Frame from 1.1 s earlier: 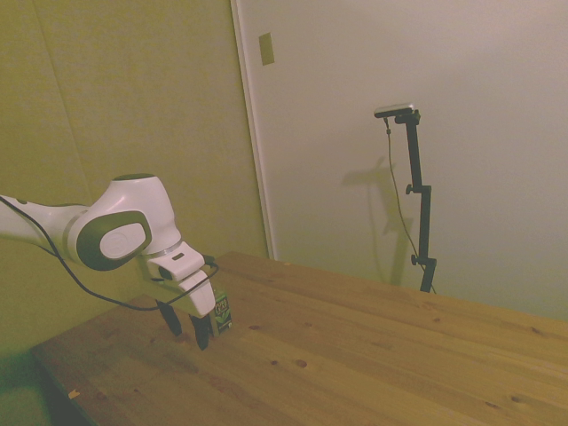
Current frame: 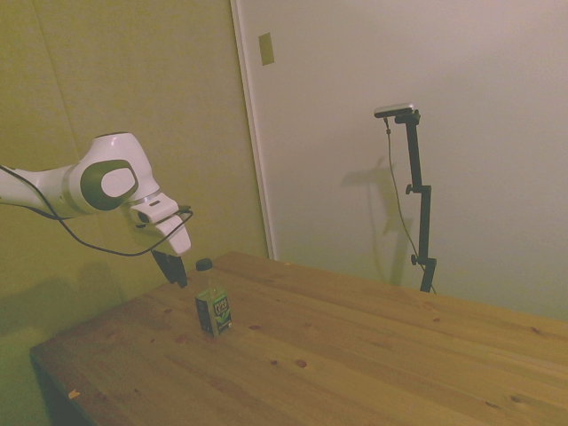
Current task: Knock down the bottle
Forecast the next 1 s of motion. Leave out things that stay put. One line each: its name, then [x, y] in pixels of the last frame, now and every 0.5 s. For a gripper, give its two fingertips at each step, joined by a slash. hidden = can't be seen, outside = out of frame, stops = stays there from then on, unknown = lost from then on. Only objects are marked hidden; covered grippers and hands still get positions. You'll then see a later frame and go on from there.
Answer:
clear bottle with green label: [213, 302] [213, 302] [225, 294]
robot gripper: [184, 287]/[181, 285] [199, 280]/[196, 279] [223, 266]/[220, 264]

